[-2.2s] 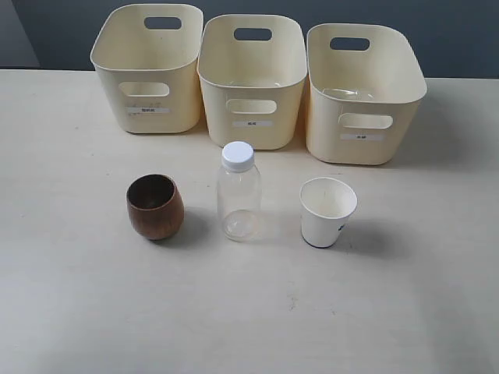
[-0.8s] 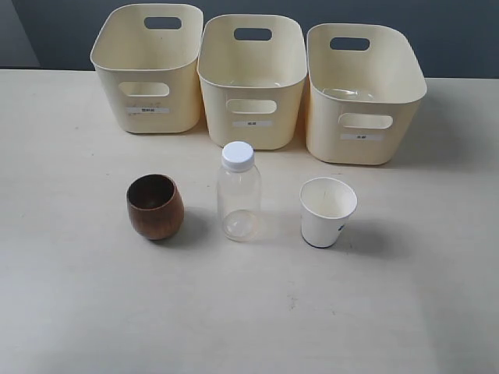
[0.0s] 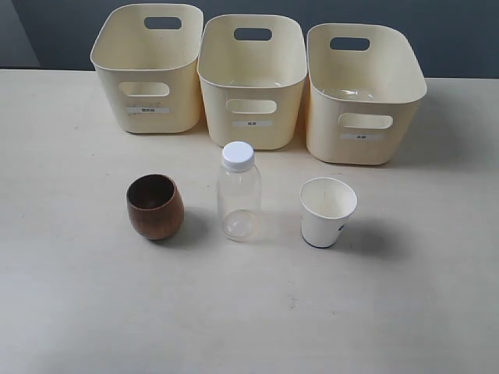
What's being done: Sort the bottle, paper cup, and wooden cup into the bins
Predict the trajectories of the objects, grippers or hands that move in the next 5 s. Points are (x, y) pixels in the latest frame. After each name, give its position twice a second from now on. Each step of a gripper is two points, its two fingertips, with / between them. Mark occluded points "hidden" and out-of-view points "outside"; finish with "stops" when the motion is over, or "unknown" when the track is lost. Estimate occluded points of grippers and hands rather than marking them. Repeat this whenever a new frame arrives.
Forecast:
white paper cup: (327, 212) (327, 212) (327, 212) (327, 212) (327, 212) (327, 212) (327, 212) (330, 211) (328, 197) (307, 59) (281, 31)
robot's right gripper: outside (375, 68)/(375, 68) (333, 177)/(333, 177) (336, 196)/(338, 192) (312, 205)/(331, 163) (309, 224)/(326, 185) (306, 231)/(322, 195) (310, 233)/(318, 218) (323, 220)/(323, 219) (300, 64)/(301, 64) (245, 35)/(245, 35)

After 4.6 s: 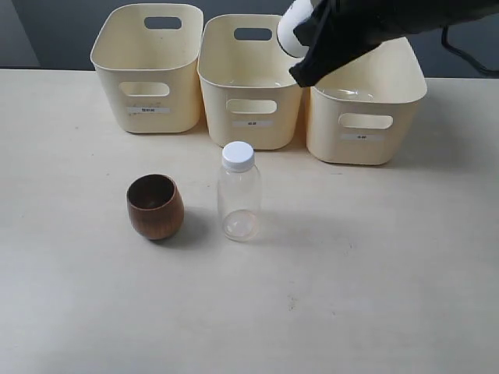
white paper cup: (302, 26) (276, 32) (256, 36) (257, 23) (251, 62) (244, 101) (243, 109) (243, 109) hidden hidden hidden
robot's right gripper: (295, 35)/(296, 35) (242, 42)/(242, 41) (240, 54)/(241, 53) (241, 41)/(241, 41) (242, 60)/(242, 60) (230, 71)/(253, 51) (230, 73)/(253, 52) (227, 94)/(256, 68) (217, 135)/(248, 110) (210, 166)/(238, 135) (214, 170)/(242, 138)

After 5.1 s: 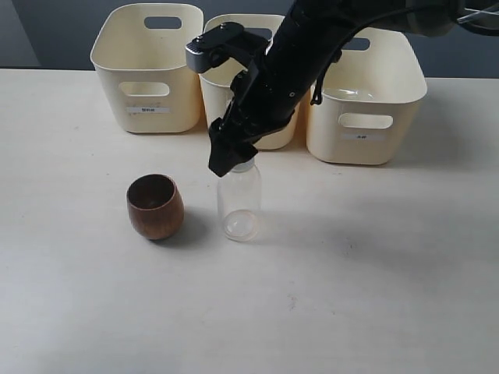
clear plastic bottle with white cap: (239, 192) (239, 192) (239, 192) (238, 191) (221, 153) (204, 116) (162, 58) (121, 9) (138, 18) (156, 30) (158, 38)
robot's right gripper: (215, 172)/(243, 140) (217, 173)/(243, 143) (218, 175)/(245, 146) (227, 176)/(244, 156) (228, 176)/(243, 156) (223, 140)/(239, 117) (148, 48)/(171, 18) outside (130, 25)/(156, 4) (148, 38)/(173, 19) (158, 61)/(180, 41)

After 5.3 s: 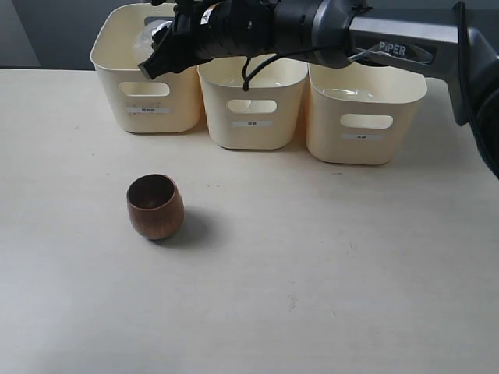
clear plastic bottle with white cap: (154, 41) (156, 44) (154, 69) hidden hidden hidden (161, 37) (153, 41) (148, 50) (159, 67) (160, 67)
brown wooden cup: (155, 206) (155, 206) (155, 206) (155, 206) (155, 206) (155, 206) (155, 206) (155, 206) (155, 206) (156, 205) (166, 177)
robot's right gripper: (154, 54)/(178, 36) (152, 45)/(177, 27) (147, 37)/(180, 15) (146, 35)/(180, 14) (132, 42)/(155, 5) (139, 148)/(150, 110) (141, 172)/(151, 135) (142, 176)/(151, 139) (138, 208)/(143, 172) (148, 225)/(152, 191) (153, 219)/(154, 214)

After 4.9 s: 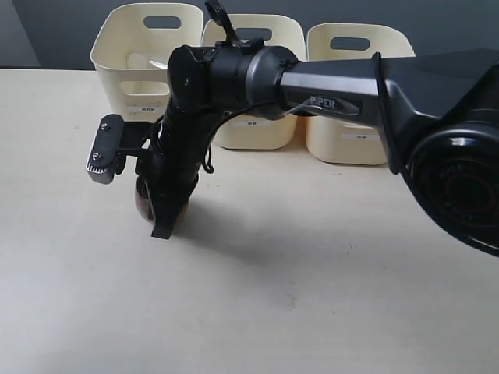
brown wooden cup: (161, 198) (184, 93) (284, 47) (351, 32) (351, 64) (351, 85) (346, 98) (340, 105) (337, 108) (331, 93) (331, 93)
robot's right gripper: (152, 218)/(153, 212) (177, 124)/(178, 117) (299, 32)/(302, 26) (326, 43)/(330, 38) (330, 77)/(333, 74) (330, 91)/(333, 89) (328, 95)/(337, 89) (321, 90)/(341, 78) (347, 48)/(362, 39) (454, 12)/(454, 12) outside

